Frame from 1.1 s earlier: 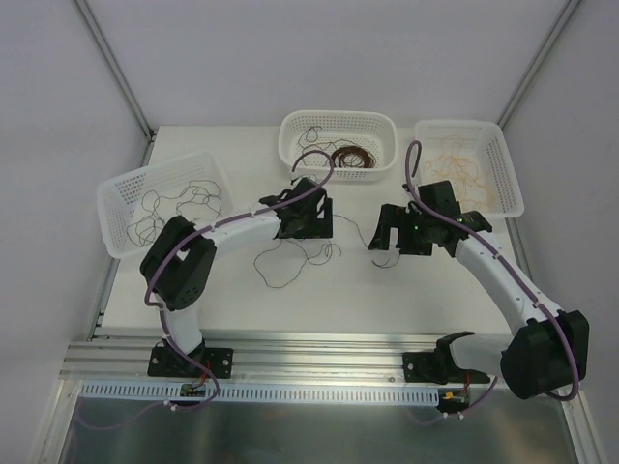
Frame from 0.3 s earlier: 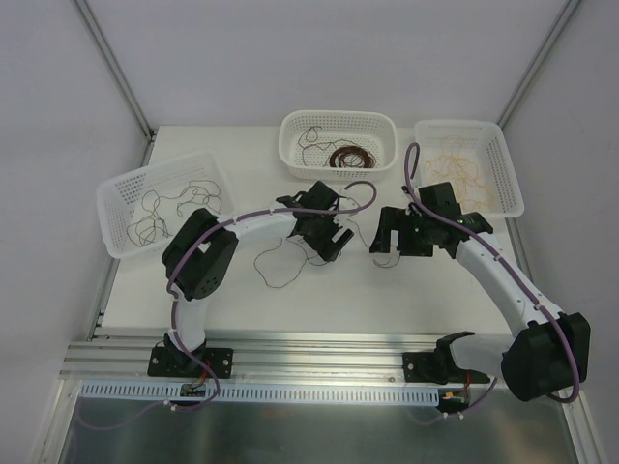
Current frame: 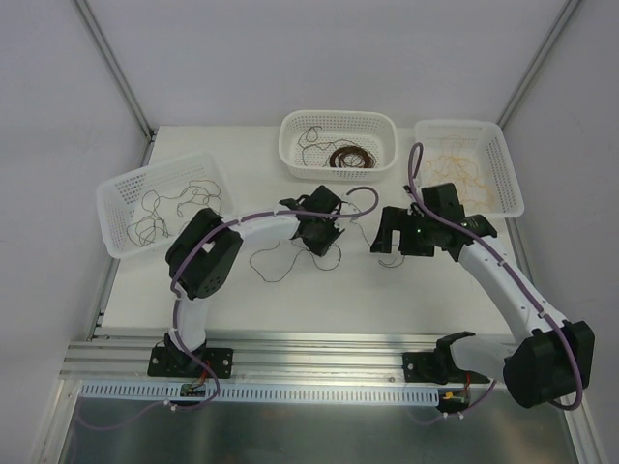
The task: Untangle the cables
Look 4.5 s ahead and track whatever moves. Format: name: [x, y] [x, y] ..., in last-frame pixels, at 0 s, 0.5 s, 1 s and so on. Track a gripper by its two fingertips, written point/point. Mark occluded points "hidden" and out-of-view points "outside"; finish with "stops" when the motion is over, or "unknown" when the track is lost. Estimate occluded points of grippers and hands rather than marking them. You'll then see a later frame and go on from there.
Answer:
thin black cable: [315, 250] [327, 205] [186, 144] [172, 183] [168, 203] [169, 207] stops
robot's left gripper: [324, 253]/[325, 254] [310, 156]/[311, 157] [185, 91]/[186, 91] [155, 154]/[156, 153] [169, 199]/[171, 199] [159, 206]/[188, 194] [141, 201]/[175, 181] [149, 254]/[190, 249] [102, 320]/[147, 314] [108, 330]/[149, 323]
robot's right gripper: [372, 249]/[402, 252] [382, 244]/[413, 245] [388, 240]/[420, 238] [383, 242]/[413, 240] [380, 244]/[411, 243] [381, 246]/[411, 244] [400, 238]/[435, 236] [464, 242]/[508, 249] [488, 289]/[531, 299] [488, 306]/[529, 315]

